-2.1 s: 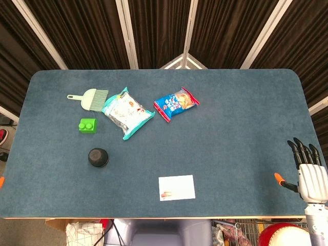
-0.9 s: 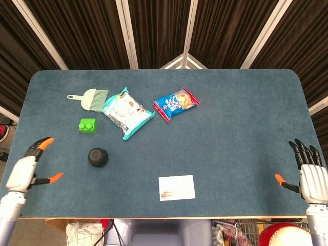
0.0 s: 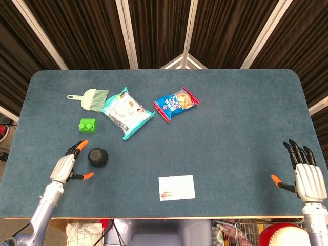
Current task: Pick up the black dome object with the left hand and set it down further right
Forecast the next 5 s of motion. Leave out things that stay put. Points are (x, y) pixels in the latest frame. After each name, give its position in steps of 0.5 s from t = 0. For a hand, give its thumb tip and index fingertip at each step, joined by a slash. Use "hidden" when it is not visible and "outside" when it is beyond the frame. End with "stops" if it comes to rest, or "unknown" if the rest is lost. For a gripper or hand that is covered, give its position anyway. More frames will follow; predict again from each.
black dome dice cup: (98, 157) (98, 157) (98, 157) (99, 158) (98, 158) (97, 157) (96, 154) (92, 147) (84, 148) (89, 142) (96, 140)
black round dice tray: (98, 158) (98, 158) (99, 158) (99, 158) (98, 159) (97, 158) (97, 155) (93, 148) (85, 148) (90, 142) (97, 141)
left robot hand: (94, 173)/(88, 140) (99, 171)/(93, 140) (104, 169)/(99, 139) (105, 169)/(100, 139) (103, 168)/(99, 139) (102, 167)/(98, 137) (102, 164)/(98, 134) (99, 158)/(95, 127) (91, 159)/(88, 132) (97, 154)/(95, 124) (103, 153)/(102, 124)

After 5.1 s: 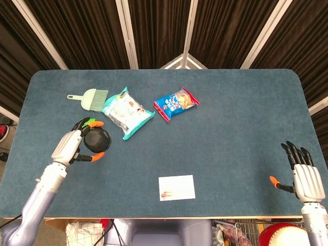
black dome dice cup: (97, 140) (89, 146) (91, 151) (95, 151) (96, 151) (96, 151) (96, 151) (97, 152) (99, 147) (109, 143) (117, 146)
black round dice tray: (98, 140) (90, 146) (92, 152) (96, 152) stops
left robot hand: (104, 152)/(104, 124) (96, 158)/(95, 130) (97, 162)/(95, 138) (100, 161)/(99, 136) (98, 157)/(98, 134) (98, 159)/(98, 135) (99, 160)/(99, 135) (99, 158)/(100, 136) (101, 154)/(102, 134) (112, 150)/(113, 129) (121, 153)/(122, 133)
right robot hand: (270, 176)/(281, 143) (270, 177)/(281, 144) (269, 176)/(280, 144) (267, 177)/(277, 144) stops

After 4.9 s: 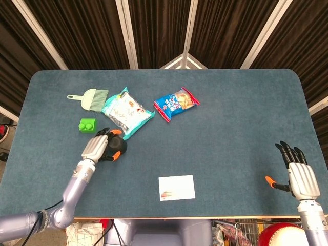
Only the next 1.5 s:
left robot hand: (120, 152)/(121, 132) (123, 156)/(126, 137) (119, 162)/(119, 129) (36, 169)/(20, 136)
right robot hand: (265, 176)/(275, 143) (265, 177)/(275, 144) (264, 177)/(274, 144) (270, 172)/(281, 140)

